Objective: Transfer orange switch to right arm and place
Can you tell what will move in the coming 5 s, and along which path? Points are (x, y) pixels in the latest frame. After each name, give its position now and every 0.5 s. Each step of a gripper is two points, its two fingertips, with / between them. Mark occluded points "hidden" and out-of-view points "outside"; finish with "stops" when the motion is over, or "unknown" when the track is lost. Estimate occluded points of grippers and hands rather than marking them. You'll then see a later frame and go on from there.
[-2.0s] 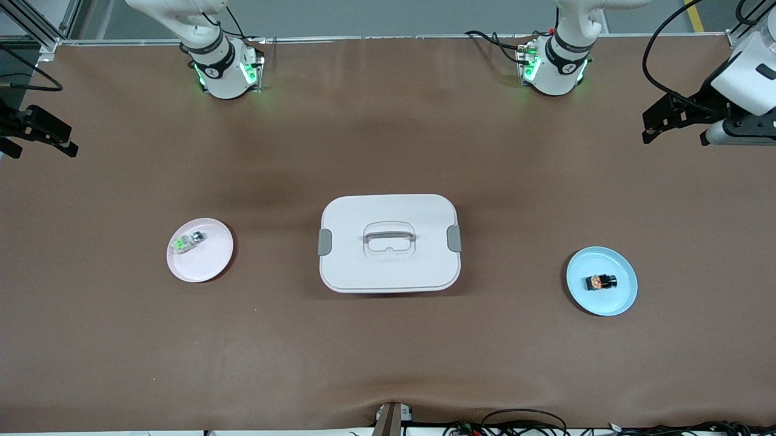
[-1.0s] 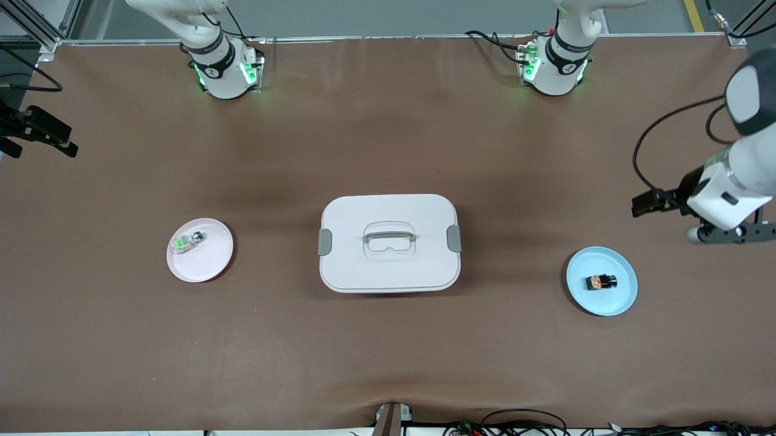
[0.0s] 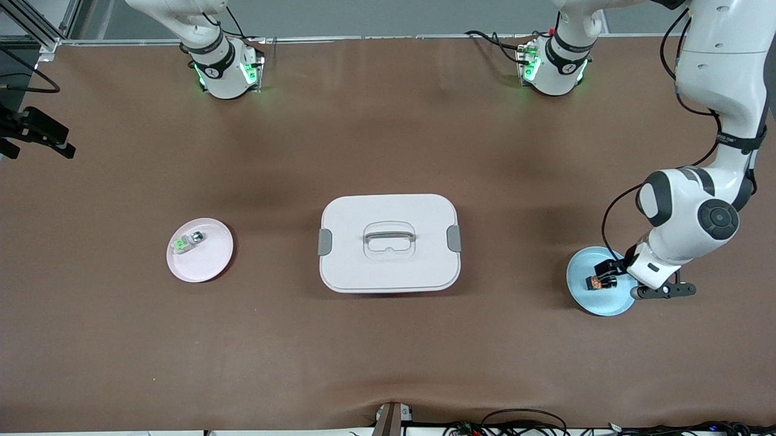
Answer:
orange and black switch: (601, 282) (601, 282) (600, 283) (600, 283) (592, 280) (529, 250) (452, 214) (390, 190) (358, 174) (344, 168) (342, 167)
robot's left gripper: (601, 277)/(634, 274) (591, 283)/(622, 280) (587, 281)/(615, 279) (592, 285)/(615, 283) (581, 283)/(604, 278) (521, 258)/(539, 242) (439, 224)/(446, 196) (381, 203)/(379, 171) (353, 188)/(348, 154) (338, 182)/(334, 150) (334, 179)/(330, 147)
robot's right gripper: (20, 154)/(71, 154) (19, 154)/(71, 154) (19, 154)/(71, 154) (22, 154)/(73, 153) (18, 153)/(69, 154) (12, 154)/(63, 155) (19, 152)/(69, 152) (96, 152)/(131, 143) (201, 142)/(228, 121) (286, 144)/(311, 121) (305, 161)/(330, 143)

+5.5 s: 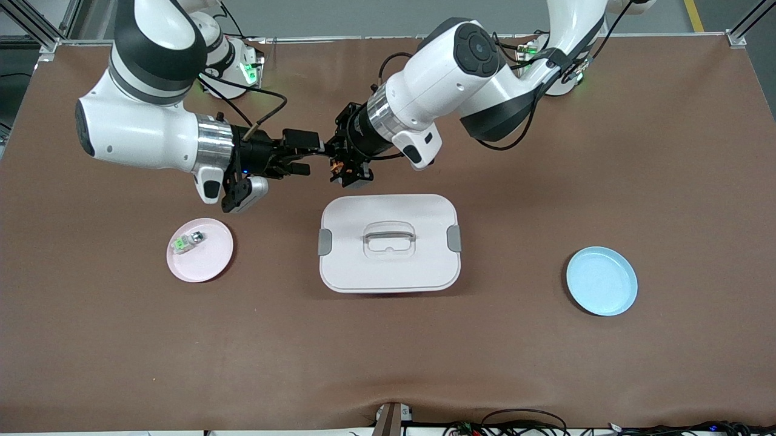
orange and black switch: (339, 166) (338, 166) (338, 166) (338, 167) (339, 177) (318, 196) (271, 214) (233, 225) (211, 237) (204, 245) (203, 250)
robot's left gripper: (333, 179)/(330, 147) (333, 179)/(329, 146) (333, 179)/(329, 146) (333, 181)/(330, 147) (347, 195)/(343, 154) (419, 224)/(426, 184) (494, 244)/(515, 210) (551, 257)/(586, 235) (598, 255)/(643, 242) (633, 204)/(681, 198) (634, 173)/(684, 171)
robot's right gripper: (312, 169)/(336, 152) (325, 172)/(349, 155) (340, 165)/(351, 159) (341, 166)/(350, 161) (342, 170)/(352, 164) (319, 194)/(329, 182) (265, 219)/(273, 205) (224, 231)/(229, 217) (202, 245)/(205, 232) (194, 254)/(198, 241) (195, 255)/(198, 244)

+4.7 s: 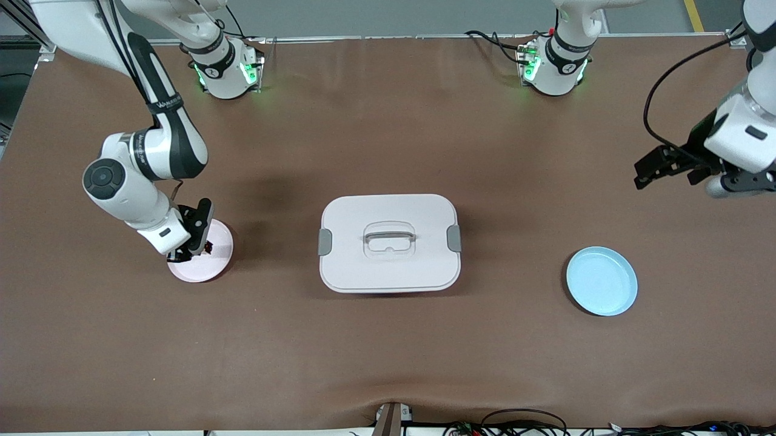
robot's left gripper: (639, 186)/(687, 182) (635, 170)/(685, 168) (630, 155)/(682, 155) (623, 148)/(675, 148) stops
robot's right gripper: (195, 254)/(198, 242) (197, 257)/(200, 245) (201, 259)/(204, 248) (203, 261)/(206, 249) (195, 269)/(204, 239) (182, 267)/(194, 235) (157, 244)/(186, 220) (112, 228)/(152, 216) (80, 226)/(122, 217) (38, 211)/(91, 203) (39, 190)/(88, 193)

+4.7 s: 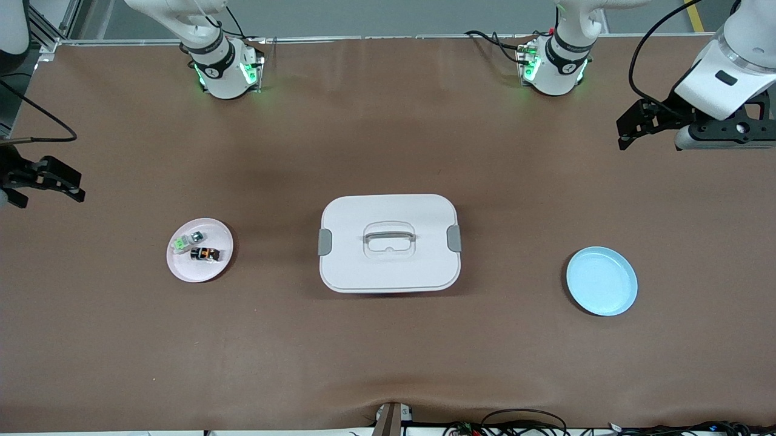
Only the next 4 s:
robot's left gripper: (622, 147)/(674, 147) (618, 145)/(670, 147) (635, 142)/(690, 147) (656, 133)/(711, 138) (657, 132)/(713, 137) (659, 127)/(716, 132) (663, 123)/(720, 128) (671, 120)/(729, 124) (667, 124)/(724, 128)
robot's right gripper: (27, 203)/(80, 198) (48, 183)/(97, 188) (47, 178)/(95, 184) (41, 176)/(85, 182) (38, 172)/(84, 177) (39, 172)/(84, 176) stops

